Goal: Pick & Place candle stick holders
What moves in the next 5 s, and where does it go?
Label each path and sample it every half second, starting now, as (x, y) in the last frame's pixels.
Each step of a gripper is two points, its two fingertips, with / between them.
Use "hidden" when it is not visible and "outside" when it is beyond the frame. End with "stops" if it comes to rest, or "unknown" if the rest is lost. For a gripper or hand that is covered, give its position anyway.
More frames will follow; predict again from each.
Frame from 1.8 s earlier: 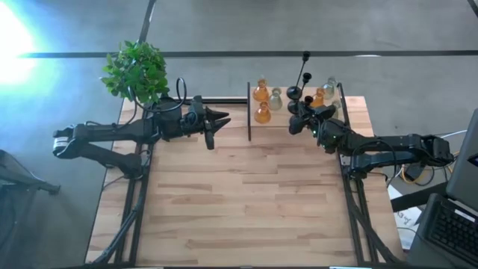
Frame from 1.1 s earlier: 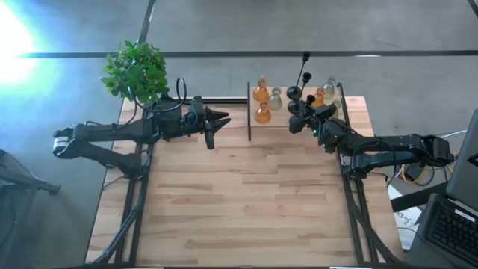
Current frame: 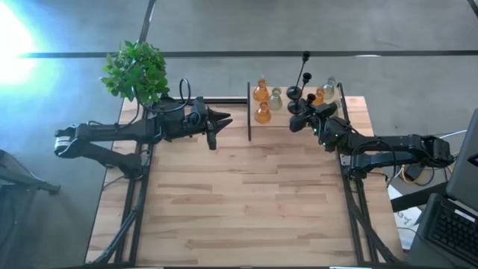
robot's left gripper: (230, 114)/(232, 119) (230, 114)/(232, 118) (230, 114)/(232, 118) (230, 114)/(232, 118) (230, 114)/(232, 118) (230, 114)/(232, 118) (230, 114)/(232, 119) (230, 114)/(232, 119) (230, 114)/(232, 119) (230, 115)/(232, 120) (202, 126)/(203, 130)
robot's right gripper: (301, 99)/(301, 99) (300, 100)/(300, 100) (297, 101)/(300, 100) (296, 103)/(302, 100) (296, 103)/(303, 100) (298, 105)/(305, 101) (297, 109)/(303, 105) (301, 111)/(306, 107) (299, 114)/(305, 109) (311, 115)/(317, 110) (324, 135)/(325, 133)

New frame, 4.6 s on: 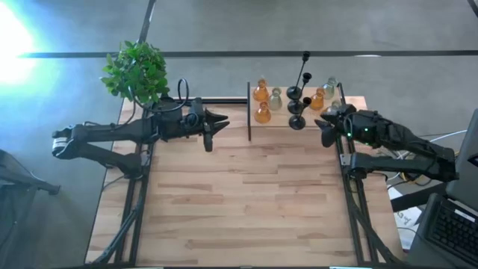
robot's left gripper: (228, 116)/(230, 121) (195, 132)/(196, 133) (182, 140)/(182, 140) (180, 137)/(180, 138) (183, 146)/(183, 146) (186, 148)/(186, 149) stops
robot's right gripper: (314, 119)/(319, 115) (329, 136)/(329, 136) (340, 140)/(340, 140) (338, 145)/(338, 145) (334, 144)/(334, 144) (325, 134)/(325, 134) (310, 150)/(310, 150) (304, 159)/(304, 159) (304, 150)/(304, 150) (304, 148)/(304, 148) (304, 162)/(304, 162)

